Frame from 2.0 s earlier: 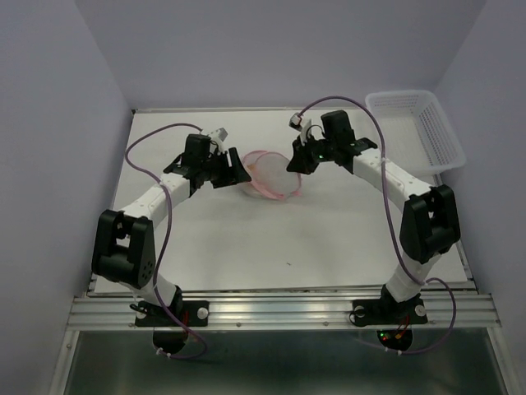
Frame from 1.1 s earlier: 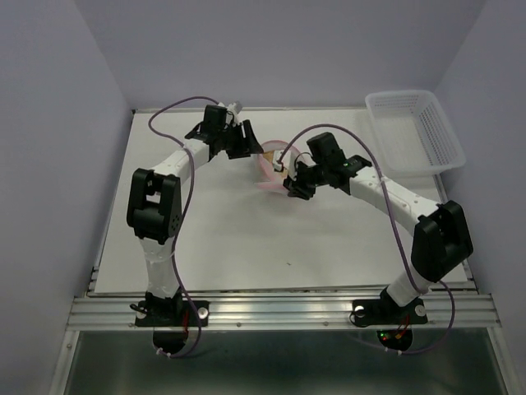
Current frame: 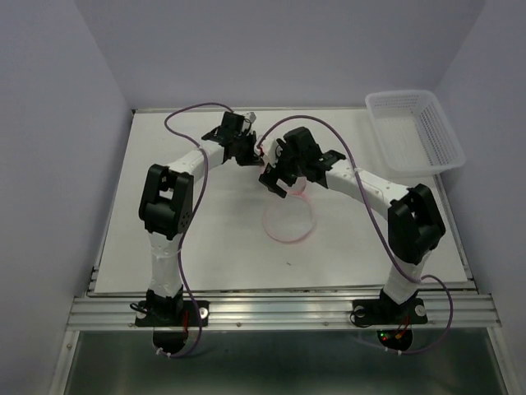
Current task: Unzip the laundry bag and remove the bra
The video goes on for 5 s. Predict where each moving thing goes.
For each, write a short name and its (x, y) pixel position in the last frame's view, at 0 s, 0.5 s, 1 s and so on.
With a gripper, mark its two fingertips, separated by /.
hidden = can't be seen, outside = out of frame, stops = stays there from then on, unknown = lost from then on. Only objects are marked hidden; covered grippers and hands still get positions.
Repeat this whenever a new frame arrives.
white mesh laundry bag with pink trim: (287, 196) (292, 193) (298, 190) (301, 188) (291, 194) (282, 199) (279, 200) (275, 199) (274, 196) (277, 195) (272, 199)
beige bra: hidden (279, 164) (279, 163) (280, 161) (265, 159) (301, 132) (381, 110) (409, 140) (413, 151) stops
robot's left gripper: (263, 163)/(263, 163) (261, 168)/(261, 168) (266, 169)/(266, 169) (270, 170)/(270, 170) (263, 169)/(263, 169) (254, 169)/(254, 169) (248, 175)/(248, 175) (239, 179)/(239, 179) (236, 177)/(236, 177) (240, 178)/(240, 178) (242, 178)/(242, 178)
robot's right gripper: (267, 190)/(277, 166) (275, 172)/(293, 158) (274, 172)/(295, 165) (284, 166)/(286, 166) (276, 160)/(276, 160) (299, 130)/(299, 130) (405, 97)/(405, 97) (382, 126)/(409, 135) (306, 199)/(329, 199) (304, 218)/(317, 219) (301, 210)/(301, 210)

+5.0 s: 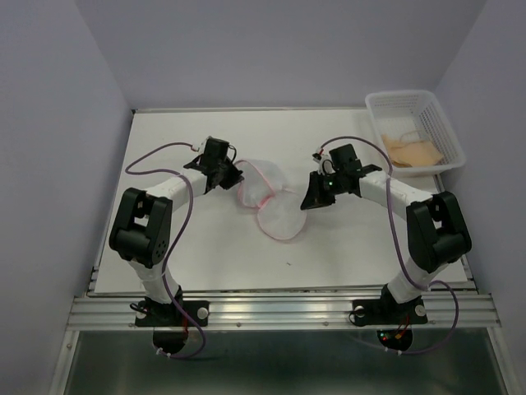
white mesh laundry bag with pink trim: (272, 199) (278, 170) (303, 141) (318, 133) (299, 131) (288, 132) (273, 144) (264, 150) stops
robot's left gripper: (242, 178)/(242, 178) (231, 182)/(249, 171) (237, 182)/(257, 174) (228, 170)/(248, 159) (244, 125)/(260, 114) (254, 158)/(265, 150) (258, 157)/(269, 150) (247, 175)/(257, 168) (227, 163)/(237, 154) (214, 159)/(228, 149) (176, 156)/(196, 138)
robot's right gripper: (300, 208)/(300, 208) (316, 173)/(317, 173) (343, 134)/(343, 134) (353, 119)/(354, 119) (335, 120)/(335, 120) (319, 104)/(320, 103) (283, 124)/(285, 123) (261, 139)/(265, 137) (239, 159)/(258, 145) (266, 138)/(293, 131) (351, 156)/(378, 166)

